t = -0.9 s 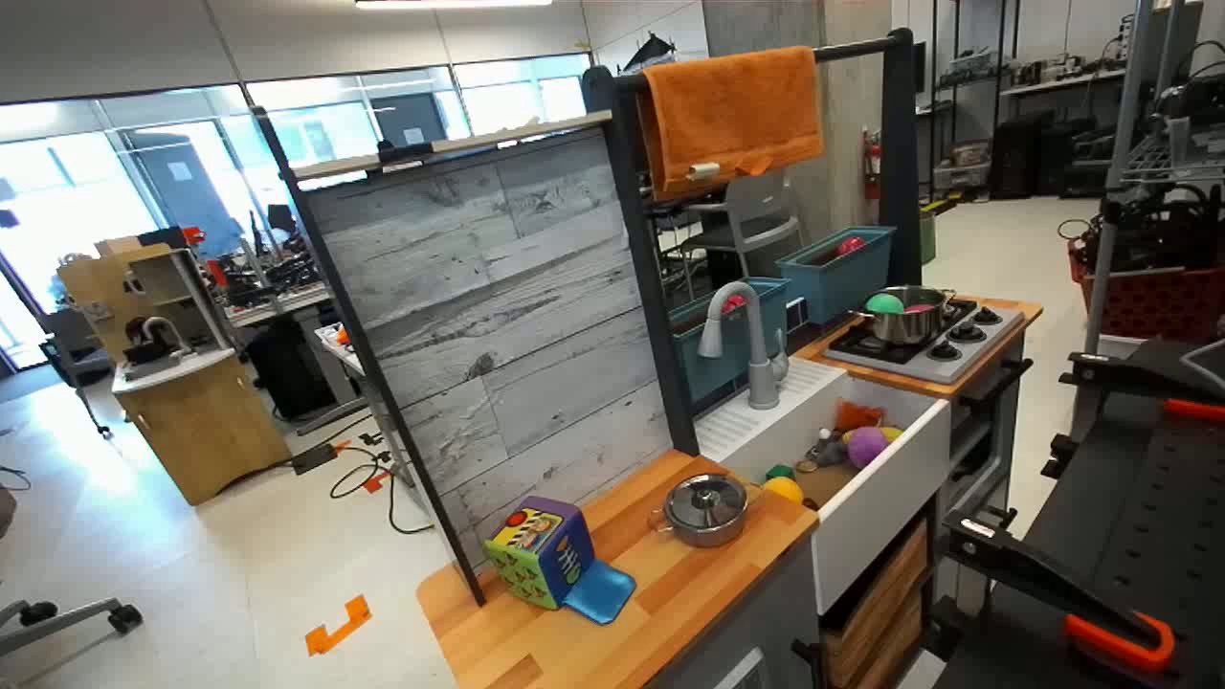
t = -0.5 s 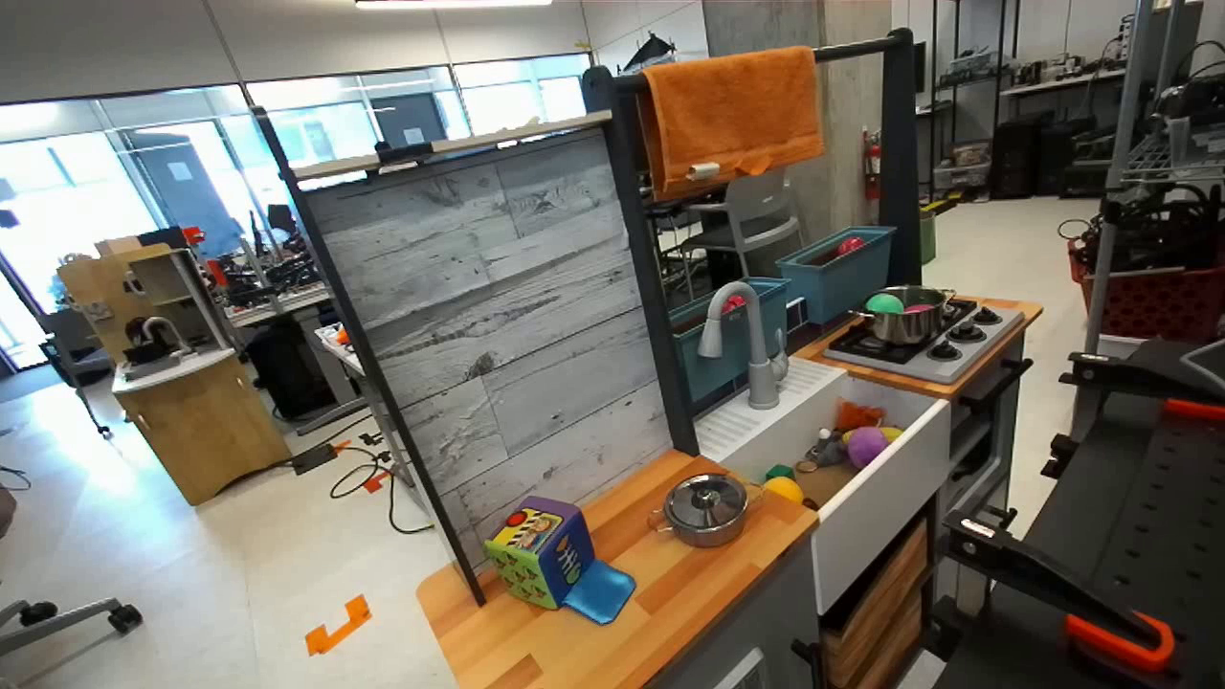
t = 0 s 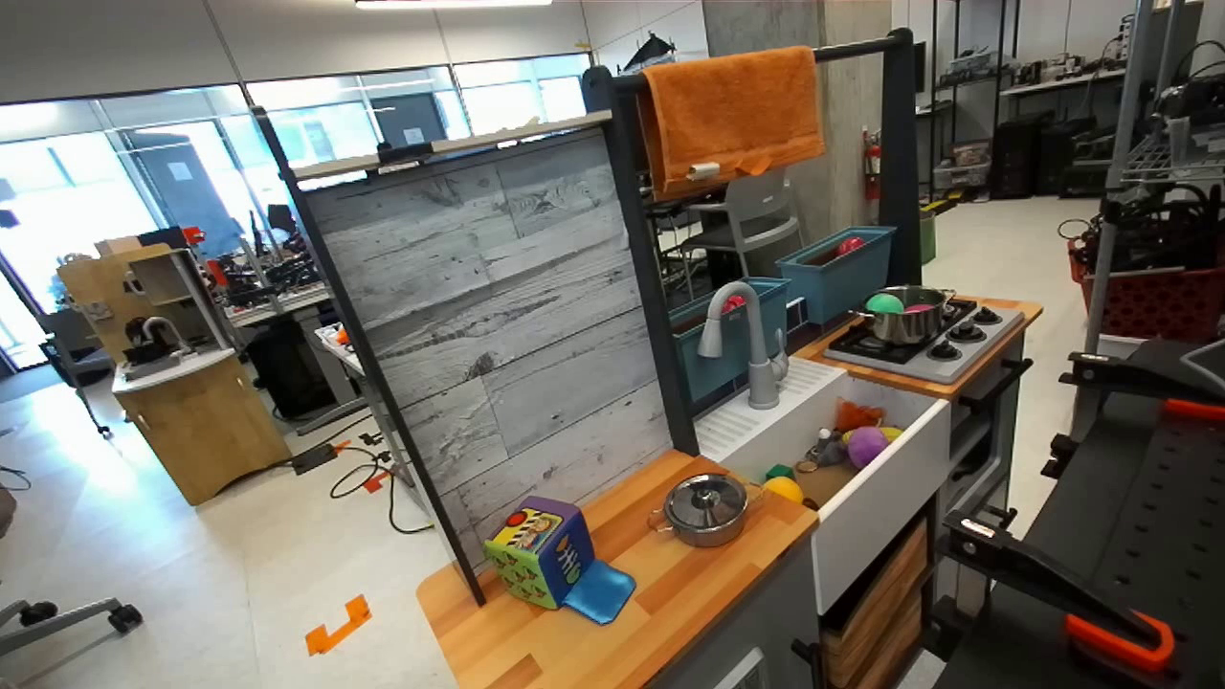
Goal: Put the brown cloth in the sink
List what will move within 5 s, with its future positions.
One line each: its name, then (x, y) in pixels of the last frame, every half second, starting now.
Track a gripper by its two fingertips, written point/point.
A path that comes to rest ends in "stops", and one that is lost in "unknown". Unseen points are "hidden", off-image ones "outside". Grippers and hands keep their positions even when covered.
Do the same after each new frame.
orange-brown cloth: (733, 121) (733, 121) (733, 121) (733, 121) (733, 121) (733, 121) (733, 121) (730, 121) (724, 119) (720, 129) (772, 269)
gripper: outside outside outside (819, 1)/outside (784, 54)/(714, 31) (738, 75)/(679, 45) (714, 100)/(664, 73) (687, 85)/(667, 73) (685, 81)/(667, 70) (687, 114)/(684, 113) (741, 152)/(739, 151)

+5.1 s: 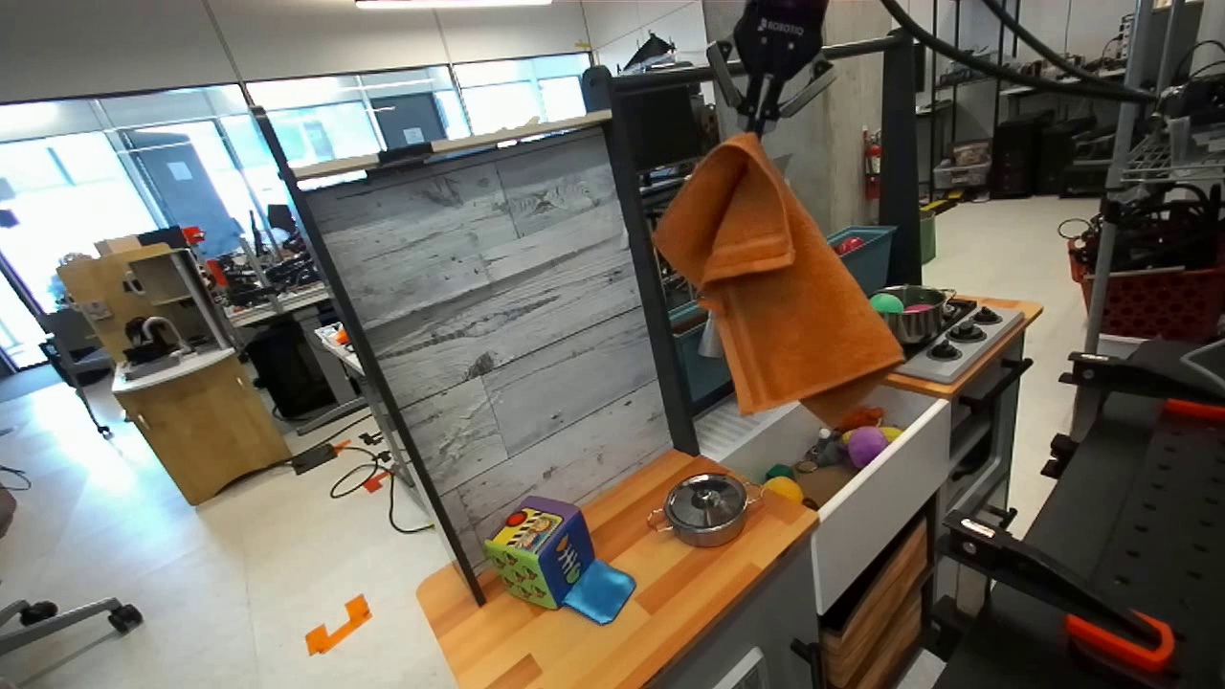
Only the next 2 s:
orange-brown cloth: (779, 289) (785, 318) (816, 381) (802, 442) (800, 446)
gripper: (750, 161)/(747, 161) (768, 228)/(765, 227) (788, 277)/(785, 277) (811, 276)/(767, 277) (819, 259)/(745, 261)

